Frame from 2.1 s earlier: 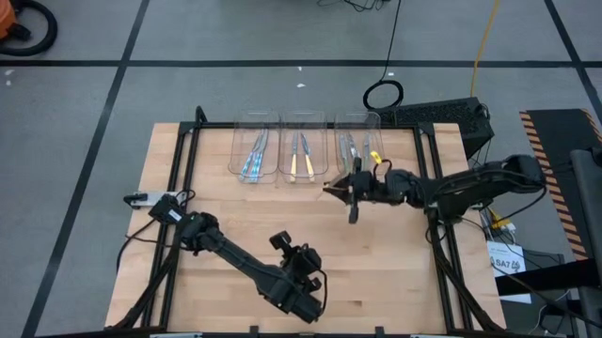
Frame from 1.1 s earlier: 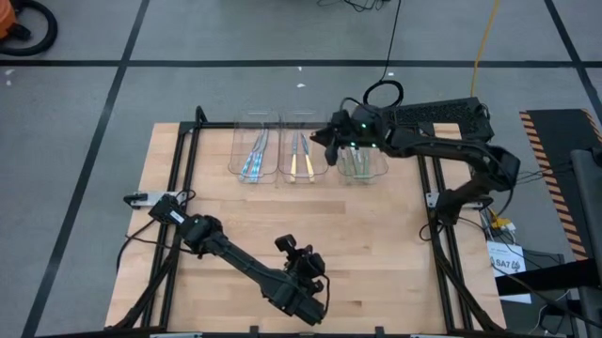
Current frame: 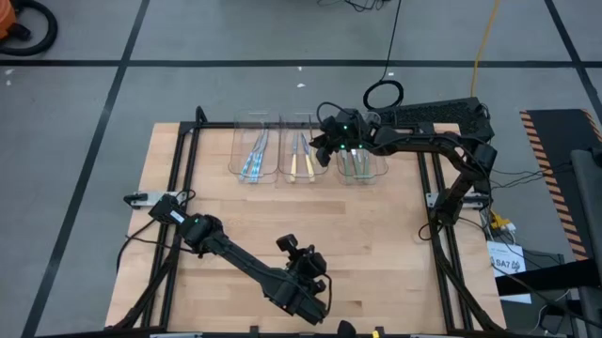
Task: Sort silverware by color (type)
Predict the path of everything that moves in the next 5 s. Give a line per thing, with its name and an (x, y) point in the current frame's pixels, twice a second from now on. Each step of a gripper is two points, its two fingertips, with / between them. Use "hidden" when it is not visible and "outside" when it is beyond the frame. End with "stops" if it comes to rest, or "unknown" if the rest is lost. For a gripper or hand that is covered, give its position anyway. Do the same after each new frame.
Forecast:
yellow-handled knife: (310, 142) (311, 142) (311, 142) (303, 158) stops
robot's left gripper: (312, 245)/(313, 245) (318, 249)/(318, 249) (318, 249)/(318, 249) (316, 249)/(316, 249) (305, 238)/(306, 239) (298, 212)/(298, 212) (329, 248)/(329, 249) (306, 216)/(306, 216) (270, 194)/(270, 195) (272, 209)/(272, 210) (263, 218)/(263, 218)
robot's right gripper: (309, 143)/(310, 141) (312, 142)/(313, 140) (313, 142)/(315, 139) (312, 142)/(316, 136) (332, 161)/(334, 153) (360, 206)/(358, 198) (364, 208)/(363, 204) stops

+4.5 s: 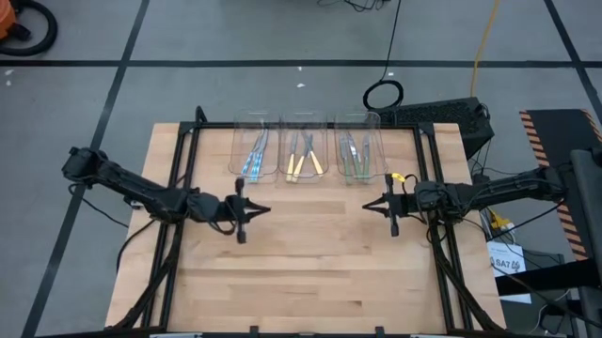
robot's left gripper: (272, 209)/(272, 210) (263, 218)/(263, 218) (249, 220)/(249, 220) (241, 217)/(241, 217) (233, 213)/(233, 214) stops
robot's right gripper: (362, 207)/(362, 207) (364, 207)/(364, 206) (365, 206)/(365, 206) (367, 206)/(367, 206) (370, 205)/(370, 205) (372, 198)/(372, 198) (372, 198)/(372, 197) (372, 198)/(372, 198) (373, 197)/(373, 196) (374, 204)/(374, 204) (374, 204)/(374, 204)

